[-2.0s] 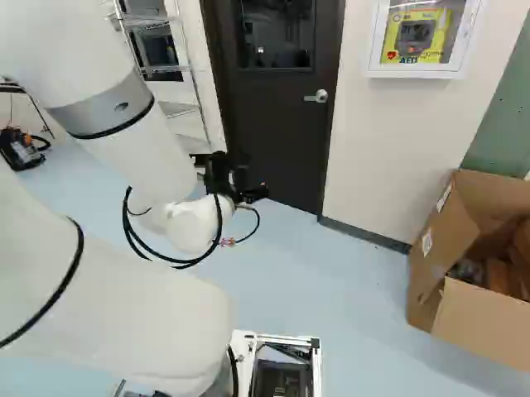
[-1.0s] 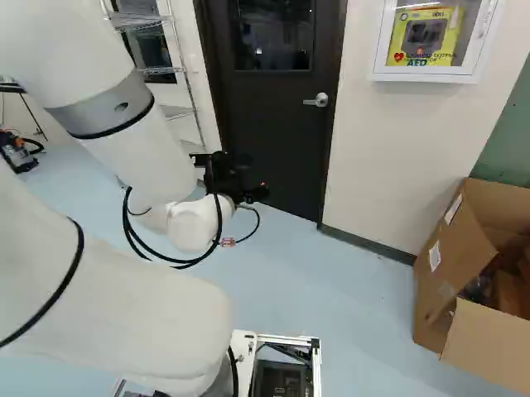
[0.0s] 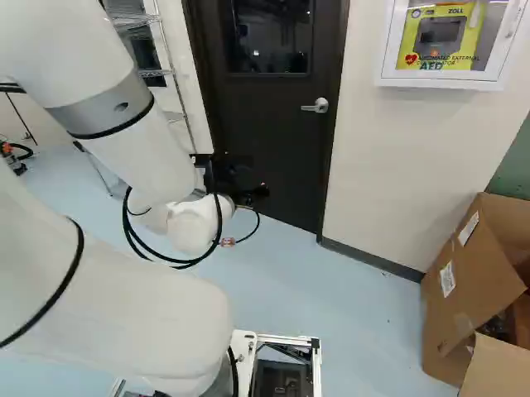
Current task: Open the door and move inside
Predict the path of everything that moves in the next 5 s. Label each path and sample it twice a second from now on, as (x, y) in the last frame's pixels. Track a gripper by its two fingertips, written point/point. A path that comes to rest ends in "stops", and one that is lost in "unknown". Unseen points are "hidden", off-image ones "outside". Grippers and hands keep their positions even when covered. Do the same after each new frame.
dark door with window and silver handle: (269, 105) (253, 107) (238, 110) (228, 113) (222, 115) (216, 118) (212, 120) stops
black robot gripper: (263, 186)/(267, 191) (263, 186)/(267, 191) (263, 186)/(267, 191) (263, 186)/(267, 191) (263, 186)/(267, 191) (263, 186)/(267, 191) (263, 185)/(268, 190) (264, 178)/(268, 183) (264, 164)/(269, 169) (265, 151)/(270, 156) (266, 138)/(271, 143)

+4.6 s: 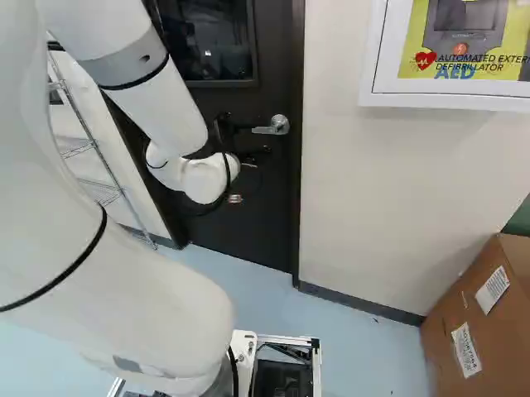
black robot gripper: (266, 149)/(271, 154) (266, 136)/(271, 141) (266, 124)/(271, 129) (266, 114)/(271, 119) (265, 112)/(270, 117) (265, 117)/(270, 122) (264, 125)/(269, 130) (265, 135)/(270, 139) (266, 141)/(271, 145) (267, 146)/(272, 149) (269, 148)/(274, 151)

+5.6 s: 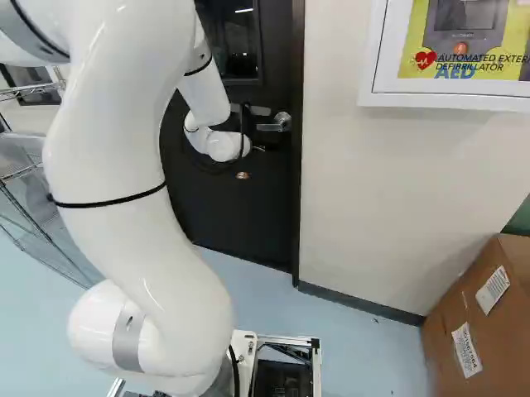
dark door with window and silver handle: (215, 118) (218, 117) (220, 115) (223, 113) stops
black robot gripper: (272, 146)/(277, 149) (275, 144)/(280, 147) (277, 142)/(282, 146) (278, 140)/(283, 143) (279, 139)/(284, 142) (279, 138)/(284, 141) (278, 139)/(283, 142) (276, 138)/(281, 142) (273, 138)/(278, 141) (268, 137)/(273, 141) (261, 138)/(266, 142)

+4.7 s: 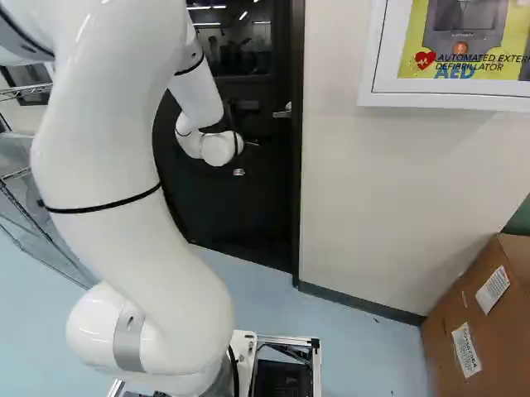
dark door with window and silver handle: (224, 112) (224, 112) (224, 112) (224, 112) (224, 112) (224, 114) (221, 118) (215, 122) (204, 127) (207, 133) (208, 134)
black robot gripper: (266, 137)/(271, 141) (258, 139)/(263, 142) (252, 145)/(257, 148) stops

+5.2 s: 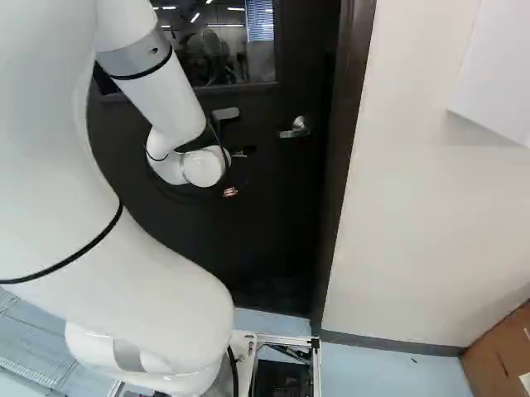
dark door with window and silver handle: (208, 134) (208, 134) (208, 134) (206, 132) (204, 129) (200, 126) (196, 123) (191, 121) (186, 118) (181, 116) (177, 116)
black robot gripper: (251, 147)/(256, 151) (253, 148)/(258, 151) (260, 151)/(265, 155) (259, 152)/(264, 155) (255, 148)/(260, 151) (251, 146)/(256, 150) (248, 145)/(253, 148) (243, 143)/(248, 146) (239, 141)/(244, 145) (233, 140)/(238, 143) (225, 139)/(230, 142)

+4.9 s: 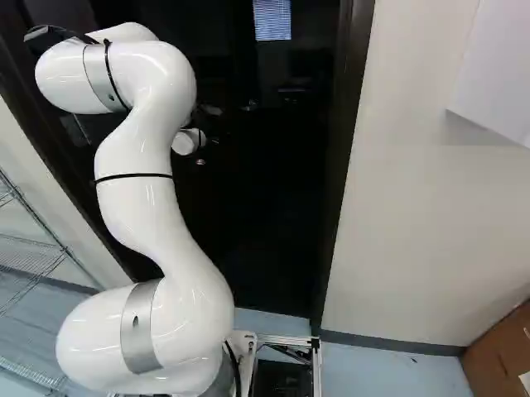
dark door with window and silver handle: (178, 116) (173, 115) (167, 114) (159, 113) (151, 112) (143, 112) (135, 112) (130, 112) stops
black robot gripper: (227, 139)/(232, 142) (219, 139)/(224, 142) (210, 139)/(215, 142) (202, 138)/(207, 141) (195, 138)/(200, 142) (189, 139)/(194, 142) (183, 140)/(188, 143) (186, 139)/(191, 142) (194, 138)/(199, 141) (202, 137)/(207, 141) (210, 137)/(215, 140)

